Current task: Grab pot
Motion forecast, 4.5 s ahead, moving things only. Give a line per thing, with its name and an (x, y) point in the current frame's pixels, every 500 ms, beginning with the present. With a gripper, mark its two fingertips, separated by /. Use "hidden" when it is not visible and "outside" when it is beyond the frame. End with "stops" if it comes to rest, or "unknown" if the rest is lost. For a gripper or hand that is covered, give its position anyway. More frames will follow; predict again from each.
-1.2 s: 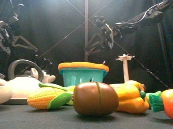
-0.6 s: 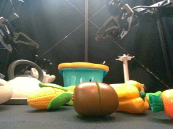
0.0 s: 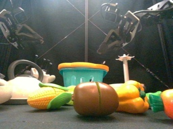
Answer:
teal basket with orange rim: (84, 79) (84, 79) (80, 80) (77, 81) stops
left gripper: (43, 41)/(42, 43) (45, 38)/(44, 40) (45, 38)/(44, 40) (45, 38)/(44, 40) (44, 39)/(43, 41) (44, 41)/(42, 43) (44, 42)/(42, 43) (43, 42)/(42, 44) (43, 43)/(41, 44) (43, 44)/(41, 45)
right gripper: (99, 54)/(97, 51) (99, 68)/(98, 66) (94, 72)/(93, 69) (95, 71)/(94, 68) (107, 66)/(105, 65) (124, 75)/(122, 73) (126, 84)/(125, 82) (128, 87)/(126, 85) (129, 90)/(127, 88) (130, 91)/(128, 89)

